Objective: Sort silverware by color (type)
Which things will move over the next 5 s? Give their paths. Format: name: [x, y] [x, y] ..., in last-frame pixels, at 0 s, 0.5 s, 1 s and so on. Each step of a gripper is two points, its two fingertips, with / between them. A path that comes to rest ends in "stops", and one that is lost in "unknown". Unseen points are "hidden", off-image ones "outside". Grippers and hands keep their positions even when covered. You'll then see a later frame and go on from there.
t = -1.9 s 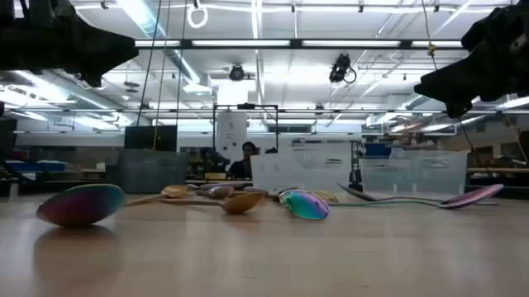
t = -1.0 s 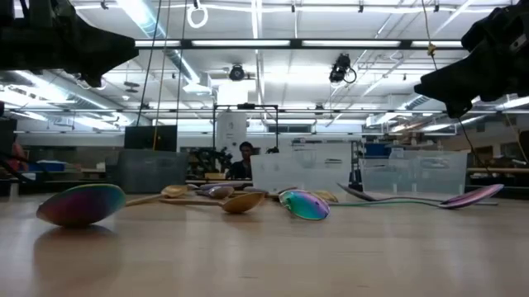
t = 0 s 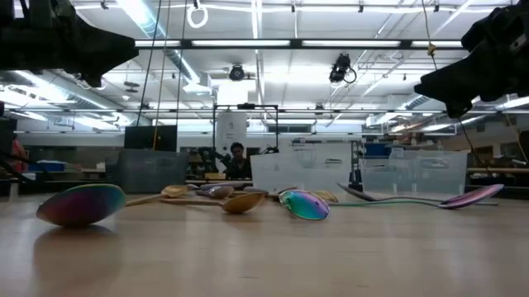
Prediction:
robot's left gripper: [138, 52]/[134, 44] [138, 52]/[134, 44] [138, 52]/[134, 44] [137, 46]/[133, 36] [133, 68]/[130, 61] [135, 90]/[133, 83] [151, 56]/[149, 48] [159, 23]/[158, 13] outside outside [168, 7]/outside
robot's right gripper: [419, 82]/[413, 90] [419, 82]/[413, 90] [415, 55]/[410, 62] [425, 7]/[418, 17] [417, 20]/[412, 33] [404, 50]/[401, 62] [392, 62]/[390, 74] [354, 48]/[356, 57] [344, 55]/[347, 63] [347, 123]/[349, 125] [371, 177]/[372, 175]

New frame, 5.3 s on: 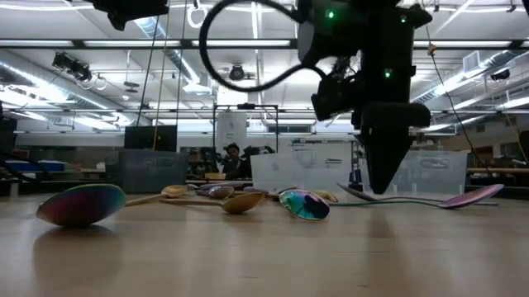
iridescent purple spoon: [416, 200] [416, 200] [417, 201] [420, 201] [413, 183] [397, 151] [384, 119] [375, 88] [365, 57] [364, 40] [365, 31]
robot's right gripper: [378, 193]/[376, 190] [392, 207]/[390, 203] [401, 212]/[400, 211] [398, 213]/[398, 213] [390, 190]/[390, 190] [372, 151]/[372, 151] [369, 125]/[369, 125] [358, 93]/[358, 94] [347, 61]/[348, 62] [344, 43]/[344, 44] [346, 34]/[347, 35]

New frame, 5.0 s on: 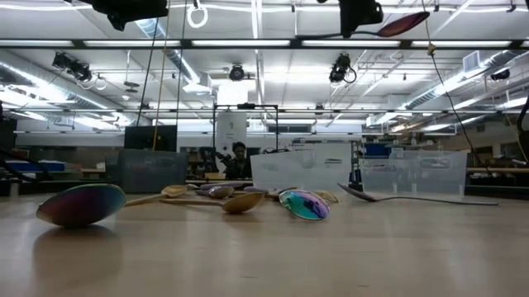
iridescent purple spoon: [365, 31] [361, 37] [357, 43] [356, 54] [355, 74] [336, 83] [318, 92] [307, 101] [301, 113] [298, 125] [298, 138]
robot's right gripper: [346, 34]/[347, 35] [334, 18]/[335, 19] [337, 39]/[338, 39] [345, 56]/[346, 57] [343, 77]/[344, 77] [326, 82]/[327, 82] [308, 89]/[308, 89] [296, 96]/[297, 97] [291, 110]/[292, 110] [288, 119]/[289, 120] [292, 136]/[292, 136]

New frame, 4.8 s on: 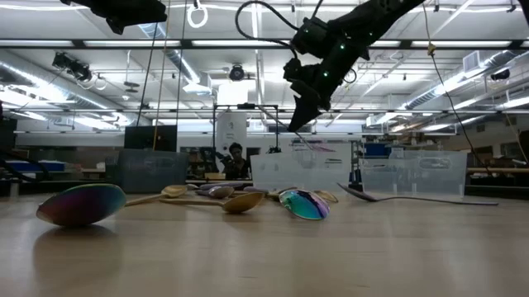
iridescent purple spoon: [296, 133] [302, 146] [301, 150] [303, 167] [310, 177] stops
translucent white plastic bin: [302, 170] [302, 170] [302, 170] [302, 170] [313, 170] stops
robot's left gripper: [167, 17]/[165, 10] [167, 17]/[166, 10] [167, 17]/[166, 10] [167, 17]/[166, 10] [167, 17]/[166, 10] [167, 17]/[166, 10] [167, 17]/[166, 10] [167, 17]/[166, 10] [167, 17]/[166, 10] [169, 22]/[169, 15] [159, 84]/[158, 78]
robot's right gripper: [290, 130]/[290, 130] [294, 144]/[295, 143] [295, 147]/[296, 147] [295, 164]/[296, 164] [303, 178]/[303, 178] [301, 178]/[304, 178] [302, 168]/[307, 169] [294, 148]/[302, 150] [291, 124]/[300, 128] [295, 109]/[303, 113] [293, 95]/[298, 95]

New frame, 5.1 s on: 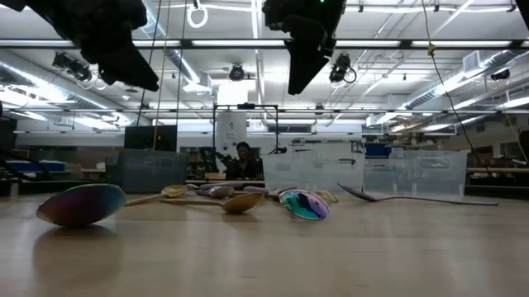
silver spoon: [415, 197] [415, 197] [415, 197] [415, 197] [415, 197] [416, 197] [406, 188] [366, 141] [316, 83] [277, 46] [264, 14]
robot's left gripper: [157, 90]/[156, 83] [145, 130]/[145, 124] [129, 146]/[128, 140] [111, 153]/[109, 148] [103, 155]/[100, 149] [108, 153]/[105, 147] [147, 135]/[144, 129] [184, 110]/[183, 106] [215, 65]/[215, 57] [229, 39]/[233, 26] [239, 38]/[240, 21]
robot's right gripper: [292, 93]/[298, 93] [311, 114]/[313, 108] [356, 161]/[354, 153] [383, 188]/[380, 182] [391, 194]/[387, 190] [400, 205]/[398, 204] [391, 190]/[390, 190] [346, 134]/[346, 134] [296, 70]/[296, 71] [260, 28]/[260, 29] outside

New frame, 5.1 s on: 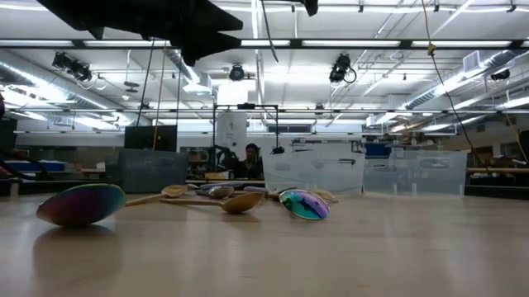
robot's left gripper: [241, 41]/[243, 25] [257, 39]/[260, 23] [260, 20]/[259, 1] [262, 7]/outside [262, 12]/[261, 5] [262, 13]/[262, 6] [262, 15]/[262, 7] [262, 15]/[262, 8] [262, 19]/[262, 11] [262, 25]/[262, 16] [260, 35]/[260, 25]
robot's right gripper: outside outside outside outside outside outside outside outside [282, 12]/[280, 1] [277, 3]/outside [271, 1]/outside

